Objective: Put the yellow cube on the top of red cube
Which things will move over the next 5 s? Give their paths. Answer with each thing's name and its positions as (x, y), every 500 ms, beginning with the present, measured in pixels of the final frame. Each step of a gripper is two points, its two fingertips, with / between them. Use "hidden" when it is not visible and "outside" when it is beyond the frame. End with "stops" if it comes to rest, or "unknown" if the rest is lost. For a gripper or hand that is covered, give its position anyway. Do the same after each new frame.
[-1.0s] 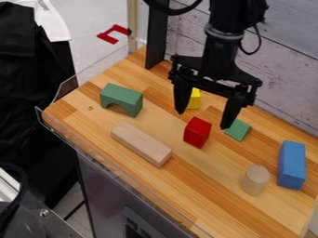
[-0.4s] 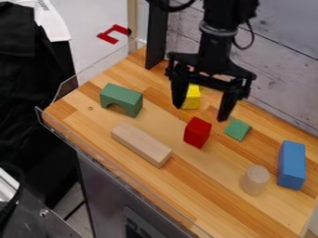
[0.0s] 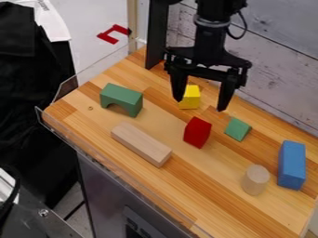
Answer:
yellow cube: (190, 97) (190, 97) (190, 97) (190, 97) (190, 97) (190, 97) (190, 97) (191, 97) (192, 76) (201, 87) (202, 105)
black robot gripper: (178, 101)/(220, 110) (176, 101)/(217, 108) (175, 96)/(215, 102) (179, 99)/(218, 100) (180, 103)/(218, 101) (178, 103)/(215, 102) (175, 103)/(211, 102) (178, 107)/(205, 106) (178, 87)/(206, 86) (185, 97)/(214, 102) (187, 114)/(214, 121)

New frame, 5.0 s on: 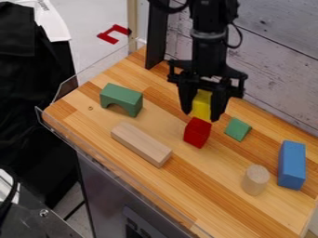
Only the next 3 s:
yellow cube: (202, 105) (198, 113) (199, 117) stops
black robot gripper: (187, 114)/(214, 121) (181, 120)/(208, 129) (180, 123)/(209, 133) (177, 118)/(215, 129) (179, 77)/(222, 87) (162, 78)/(203, 86) (153, 86)/(192, 94)

